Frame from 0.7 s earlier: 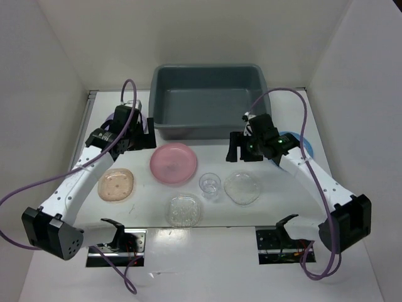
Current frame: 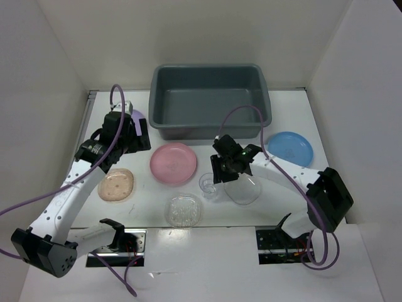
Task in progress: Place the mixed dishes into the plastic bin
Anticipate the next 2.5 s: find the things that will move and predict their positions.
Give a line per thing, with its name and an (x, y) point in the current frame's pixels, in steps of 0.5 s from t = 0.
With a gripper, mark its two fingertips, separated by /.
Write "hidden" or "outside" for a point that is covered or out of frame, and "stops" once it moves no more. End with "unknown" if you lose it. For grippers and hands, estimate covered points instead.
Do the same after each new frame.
clear plastic cup: (210, 186) (210, 158) (228, 85) (240, 101) (247, 101) (249, 102)
robot's left gripper: (125, 143)/(148, 141) (118, 143)/(141, 140) (121, 144)/(144, 141) (123, 147)/(146, 145) (125, 148)/(147, 146) (117, 148)/(138, 141)
robot's right gripper: (215, 182)/(222, 181) (212, 158)/(212, 158) (237, 86)/(237, 86) (245, 101)/(245, 101) (256, 100)/(258, 101) (249, 82)/(257, 86)

